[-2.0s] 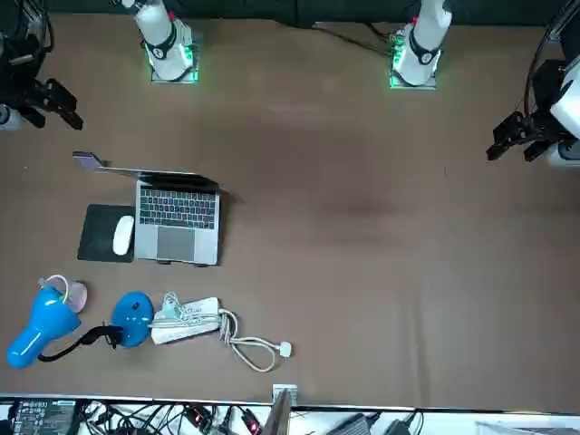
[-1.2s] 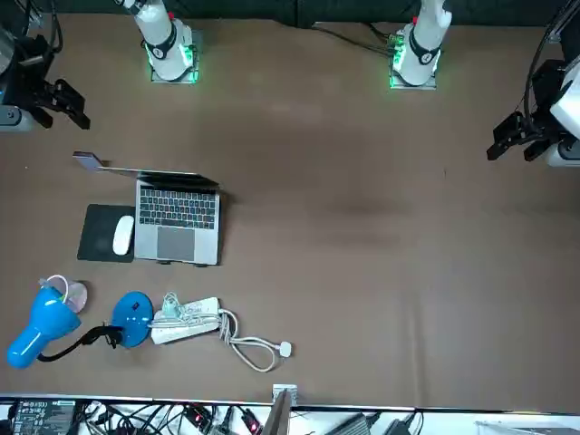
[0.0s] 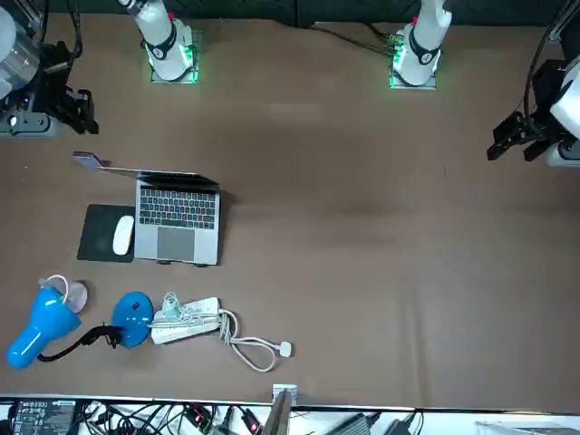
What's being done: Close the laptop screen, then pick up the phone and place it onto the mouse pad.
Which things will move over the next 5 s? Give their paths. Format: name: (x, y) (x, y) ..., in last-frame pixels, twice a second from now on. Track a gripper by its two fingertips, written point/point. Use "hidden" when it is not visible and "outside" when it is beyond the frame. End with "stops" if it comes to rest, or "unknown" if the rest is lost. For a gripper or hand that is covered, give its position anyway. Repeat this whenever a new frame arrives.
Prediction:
left gripper: (96, 132)/(82, 132) (110, 144)/(101, 144) (145, 159)/(141, 160) (152, 161)/(148, 162) (154, 176)/(151, 177) (160, 192)/(157, 193) (167, 208)/(163, 209) (177, 221)/(173, 223) (145, 202)/(142, 204) (113, 182)/(111, 185) (102, 169)/(93, 178)

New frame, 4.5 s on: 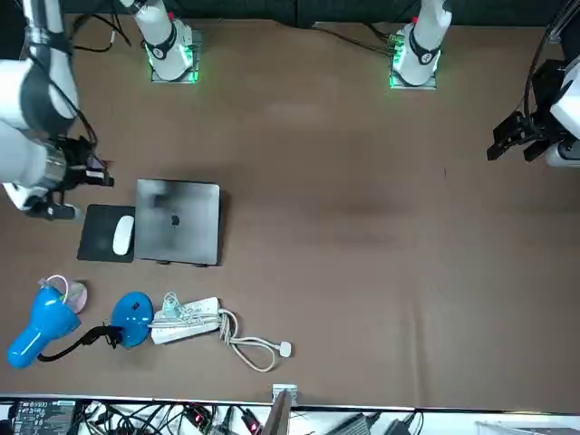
lavender phone: (89, 160) (89, 160) (89, 160) (89, 160) (89, 160) (89, 160) (90, 160) (90, 160) (88, 177) (84, 202) (81, 227)
left gripper: (113, 182)/(111, 185) (102, 169)/(93, 178) (92, 156)/(75, 172) (83, 145)/(63, 166) (84, 139)/(67, 162) (91, 140)/(76, 162) (92, 144)/(81, 161) (90, 152)/(85, 161) (87, 170)/(83, 177) (83, 194)/(79, 201) (79, 218)/(74, 226)

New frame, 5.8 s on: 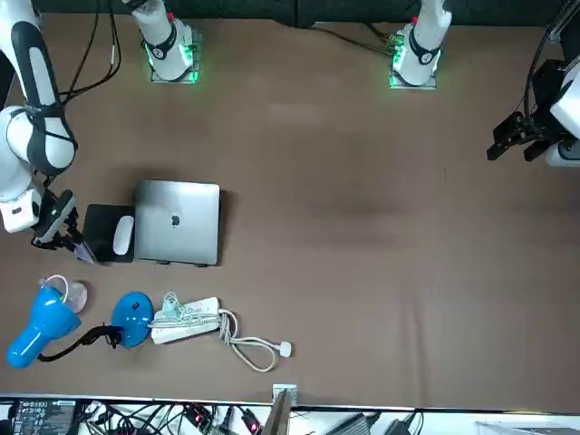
lavender phone: (83, 251) (86, 253) (89, 254) (88, 252) (88, 251) (90, 248) (93, 241) stops
left gripper: (82, 242)/(76, 250) (85, 244)/(79, 252) (87, 245)/(81, 253) (87, 243)/(81, 252) (87, 241)/(81, 251) (89, 232)/(81, 249) (86, 211)/(73, 241) (74, 195)/(51, 221) (66, 179)/(37, 201) (69, 162)/(35, 177) (74, 150)/(37, 159)

